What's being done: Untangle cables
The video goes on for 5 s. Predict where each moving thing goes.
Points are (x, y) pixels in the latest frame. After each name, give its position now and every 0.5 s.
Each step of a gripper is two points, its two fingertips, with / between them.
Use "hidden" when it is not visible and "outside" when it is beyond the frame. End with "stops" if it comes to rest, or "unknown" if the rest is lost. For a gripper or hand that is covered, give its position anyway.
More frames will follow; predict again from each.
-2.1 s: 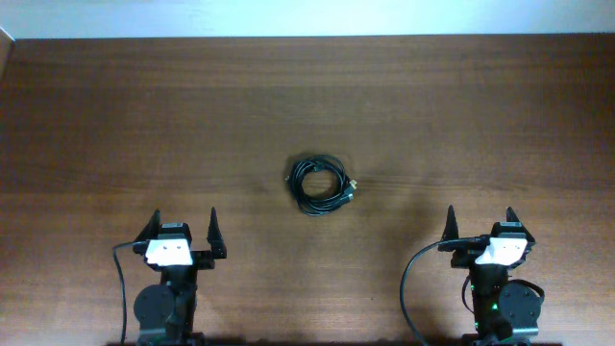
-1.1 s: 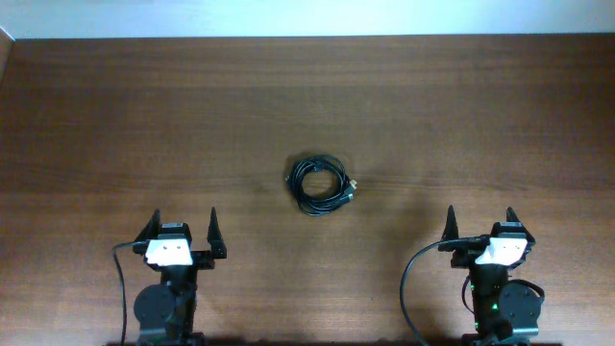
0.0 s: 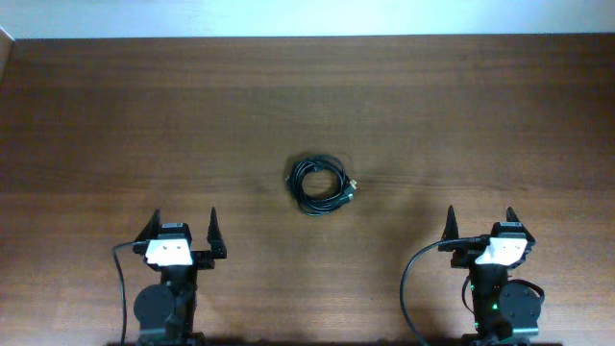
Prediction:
black cable bundle: (320, 185) (320, 185) (320, 185) (320, 185) (320, 185) (320, 185) (320, 185) (315, 183) (310, 182) (303, 171) (284, 248)
robot's left gripper: (160, 211)/(212, 209) (157, 211)/(210, 208) (163, 194)/(221, 218) (230, 156)/(267, 205) (209, 160)/(251, 181) (184, 215)/(231, 208) (207, 207)/(250, 211) (207, 207)/(250, 211) (207, 207)/(250, 211) (195, 205)/(240, 205) (196, 214)/(244, 218)
robot's right gripper: (452, 207)/(506, 209) (442, 209)/(495, 206) (496, 247)/(571, 232) (440, 260)/(488, 241) (435, 270)/(478, 242) (442, 223)/(494, 212) (345, 167)/(375, 151) (325, 148)/(352, 129) (325, 165)/(325, 165) (299, 150)/(299, 150) (265, 227)/(265, 227)

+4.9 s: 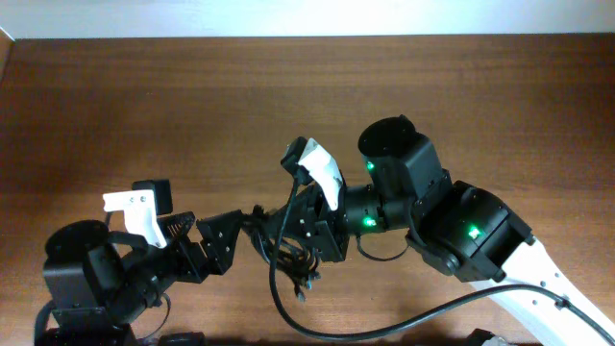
black cable bundle: (283, 250) (285, 240) (277, 233) (247, 231) (305, 207) (372, 181) (370, 202) (322, 254) (307, 271) stops
robot's left gripper: (196, 215)/(242, 213) (199, 219)/(249, 235) (199, 217)/(249, 236) (209, 217)/(239, 228) (222, 223)/(225, 224) (220, 222)/(226, 224) (200, 218)/(250, 235) stops
robot's right gripper: (267, 227)/(267, 226) (257, 201)/(257, 201) (254, 187)/(254, 187) (236, 182)/(236, 182) (259, 205)/(259, 205) (358, 182)/(358, 182) (345, 155)/(345, 155) (243, 167)/(243, 167) (301, 203)/(322, 196) (321, 292)/(347, 288) (312, 280)/(337, 291)

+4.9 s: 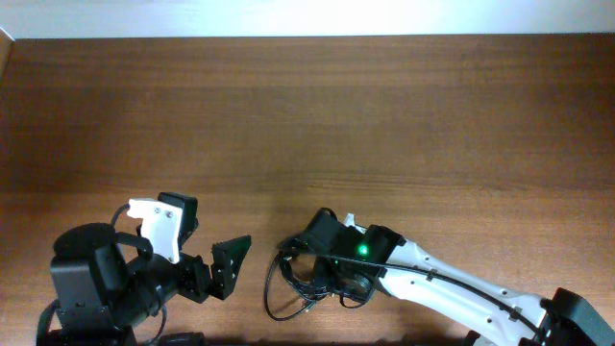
black cable bundle: (307, 271) (300, 267) (291, 246) (289, 246) (288, 245) (282, 240) (305, 209) (310, 224) (290, 244) (279, 260) (287, 268)
robot's left gripper: (200, 222)/(250, 238) (200, 222)/(250, 238) (199, 222)/(250, 238) (199, 222)/(249, 238) (199, 221)/(249, 238) (199, 221)/(249, 238) (199, 221)/(249, 238) (215, 225)/(261, 245) (229, 226)/(261, 242) (243, 227)/(244, 228) (248, 230)/(253, 231)
robot's right gripper: (317, 280)/(342, 288) (311, 286)/(311, 286) (319, 242)/(341, 262) (311, 240)/(328, 256) (312, 243)/(322, 251) (298, 221)/(298, 221) (299, 182)/(299, 182) (318, 183)/(318, 183) (273, 215)/(273, 215) (316, 153)/(316, 153) (279, 218)/(299, 185)

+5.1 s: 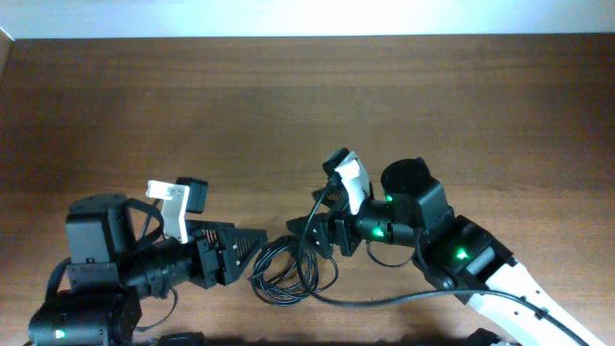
black cable bundle: (289, 270) (289, 270) (275, 234) (263, 173) (276, 183) (275, 213) (270, 214) (265, 216) (273, 201) (269, 235) (259, 247)
robot's left gripper: (237, 228)/(266, 234) (236, 227)/(268, 234) (234, 223)/(269, 232) (233, 223)/(268, 231) (229, 221)/(264, 227) (230, 219)/(261, 224) (239, 223)/(240, 223) (237, 218)/(238, 218) (234, 175)/(237, 175) (251, 183)/(253, 185) (250, 181)/(254, 183)
robot's right gripper: (289, 225)/(314, 197) (328, 271)/(340, 260) (293, 226)/(293, 226) (279, 123)/(279, 122) (280, 106)/(280, 106) (239, 140)/(239, 140) (249, 100)/(249, 100) (297, 217)/(297, 217) (324, 260)/(324, 260) (308, 235)/(328, 216) (289, 230)/(305, 214)

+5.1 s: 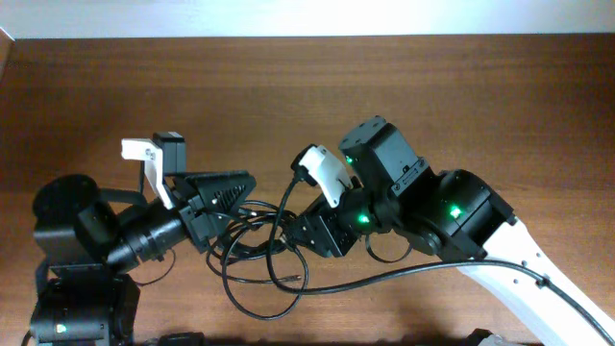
black cable bundle: (257, 248) (250, 247) (257, 233) (269, 212) (307, 171) (360, 123) (359, 164) (303, 235) (263, 242) (260, 243) (258, 243)
robot's left gripper: (249, 176)/(253, 178) (248, 167)/(252, 169) (249, 167)/(252, 169) (243, 168)/(263, 181) (243, 180)/(267, 195) (234, 222)/(270, 233) (230, 210)/(269, 227) (239, 208)/(269, 221) (251, 210)/(251, 210) (246, 210)/(249, 211) (243, 214)/(249, 216)
robot's right gripper: (286, 237)/(301, 221) (275, 242)/(296, 217) (281, 214)/(286, 209) (269, 197)/(269, 197) (328, 146)/(328, 146) (407, 89)/(407, 89) (383, 152)/(384, 152) (326, 185)/(327, 185) (268, 209)/(268, 209) (255, 192)/(255, 191) (291, 159)/(305, 149)

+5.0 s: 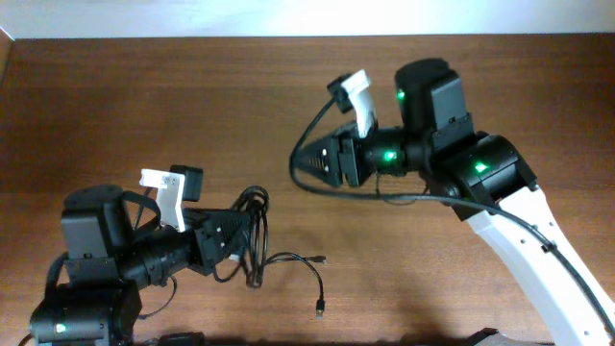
black cable bundle: (258, 243) (265, 239) (270, 215) (274, 177) (309, 213) (304, 219) (279, 269) (279, 269) (274, 273) (273, 256) (277, 224)
robot's left gripper: (243, 214)/(249, 216) (250, 204)/(254, 205) (272, 205)/(274, 206) (271, 210)/(276, 211) (239, 207)/(265, 205) (245, 208)/(265, 199) (249, 218)/(262, 203) (239, 209)/(263, 206) (236, 208)/(262, 205) (233, 208)/(264, 204) (232, 213)/(265, 209)
robot's right gripper: (291, 159)/(305, 149) (285, 195)/(293, 177) (285, 182)/(285, 182) (302, 127)/(302, 127) (303, 172)/(303, 172) (291, 201)/(291, 201) (271, 212)/(284, 196) (303, 253)/(324, 230) (274, 273)/(285, 260) (284, 245)/(284, 245) (297, 222)/(297, 222)

